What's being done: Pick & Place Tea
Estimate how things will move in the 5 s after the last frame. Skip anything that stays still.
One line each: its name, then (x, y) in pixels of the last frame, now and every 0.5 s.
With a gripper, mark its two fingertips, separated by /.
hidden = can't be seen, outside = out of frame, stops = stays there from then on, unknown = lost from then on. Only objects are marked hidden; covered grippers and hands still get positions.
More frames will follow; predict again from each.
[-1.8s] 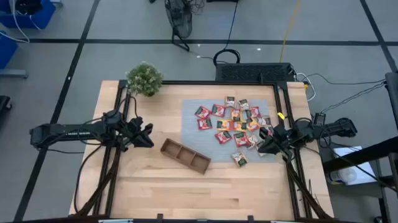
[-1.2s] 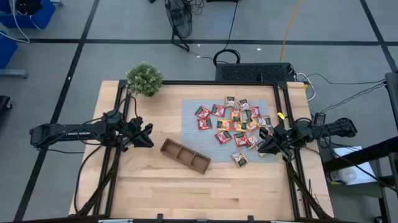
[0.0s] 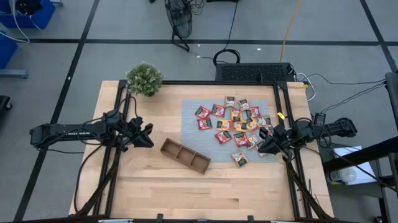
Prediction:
robot's right gripper: (257, 153)/(257, 153) (257, 153)/(257, 153) (257, 153)/(257, 153) (257, 153)/(257, 153) (257, 153)/(257, 153) (254, 147)/(254, 147) (249, 142)/(249, 140) (238, 166)/(235, 156) (233, 169)/(233, 163) (245, 165)/(245, 165) (243, 151)/(243, 151)

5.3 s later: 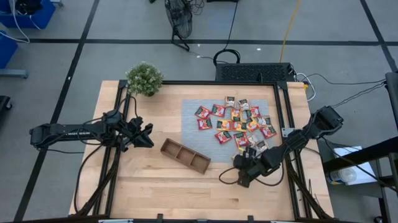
beige tea packet: (240, 158) (241, 156) (242, 153) (243, 150) (243, 149) hidden hidden (244, 162) (244, 162) hidden hidden
robot's right gripper: (238, 168)/(238, 168) (246, 163)/(246, 163) (248, 150)/(248, 150) (234, 155)/(234, 154) (238, 150)/(239, 147) (238, 160)/(238, 160) (230, 176)/(230, 176) (233, 176)/(233, 176) (240, 180)/(240, 178) (246, 174)/(247, 166) (251, 169)/(252, 165)

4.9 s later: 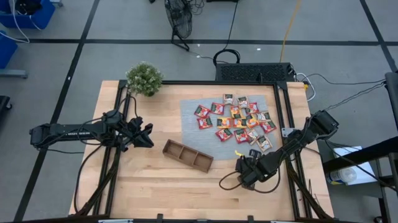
beige tea packet: hidden hidden (233, 152) (214, 145) (206, 138) (203, 122) (202, 112) (202, 110) (202, 109) (201, 105) (195, 106)
robot's left gripper: (155, 146)/(153, 148) (155, 146)/(153, 148) (155, 146)/(153, 148) (154, 147)/(153, 147) (161, 133)/(160, 134) (162, 114)/(162, 116) (166, 104)/(167, 107) (196, 105)/(198, 112) (202, 104)/(205, 110) (200, 101)/(202, 104) (195, 96)/(195, 96)
robot's right gripper: (249, 170)/(251, 164) (250, 167)/(250, 166) (230, 155)/(230, 155) (213, 149)/(213, 148) (206, 140)/(206, 139) (203, 123)/(203, 122) (201, 116)/(201, 115) (202, 112)/(202, 112) (202, 112)/(202, 111) (202, 112)/(202, 111) (201, 116)/(203, 113)

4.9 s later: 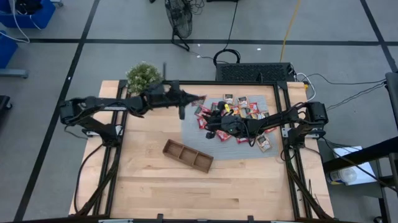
beige tea packet: (198, 101) (184, 125) (175, 142) (175, 145) stops
robot's left gripper: (198, 97)/(198, 97) (177, 129)/(177, 129) (172, 142)/(172, 142) (175, 143)/(175, 143) (179, 143)/(178, 143) (181, 135)/(180, 140) (182, 126)/(181, 133) (180, 123)/(179, 131) stops
robot's right gripper: (201, 115)/(202, 112) (199, 121)/(200, 117) (199, 115)/(201, 111) (199, 115)/(201, 111) (199, 115)/(201, 111) (199, 115)/(201, 111) (196, 118)/(197, 114) (191, 126)/(191, 123) (185, 140)/(185, 136) (181, 146)/(181, 140) (179, 148)/(179, 142)

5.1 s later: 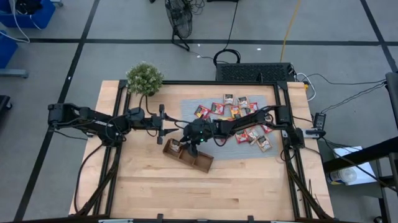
robot's left gripper: (180, 122)/(180, 129) (180, 122)/(180, 130) (180, 122)/(180, 130) (180, 122)/(180, 130) (180, 122)/(180, 130) (181, 125)/(180, 133) (181, 124)/(180, 132) (176, 115)/(176, 122) stops
robot's right gripper: (179, 147)/(179, 142) (178, 144)/(178, 144) (180, 139)/(180, 139) (180, 139)/(180, 139) (179, 144)/(179, 140) (184, 139)/(185, 134) (223, 128)/(224, 124) (247, 134)/(249, 132) (256, 136)/(258, 135) (245, 138)/(247, 136) (238, 136)/(238, 132)

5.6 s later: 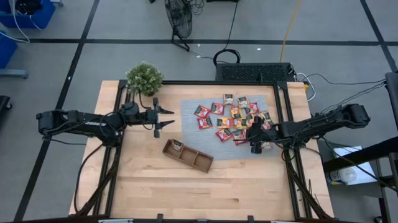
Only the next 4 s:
beige tea packet: (239, 134) (236, 133) (234, 132) (231, 128) (228, 112) (220, 108) stops
robot's left gripper: (176, 113)/(176, 121) (176, 113)/(176, 121) (176, 113)/(176, 121) (176, 113)/(176, 121) (186, 113)/(186, 119) (210, 111)/(211, 116) (217, 110)/(218, 116) (215, 104)/(217, 111) (216, 106)/(218, 112)
robot's right gripper: (245, 138)/(246, 130) (245, 139)/(246, 130) (246, 137)/(247, 133) (244, 128)/(244, 128) (228, 112)/(228, 112) (221, 111)/(221, 111) stops

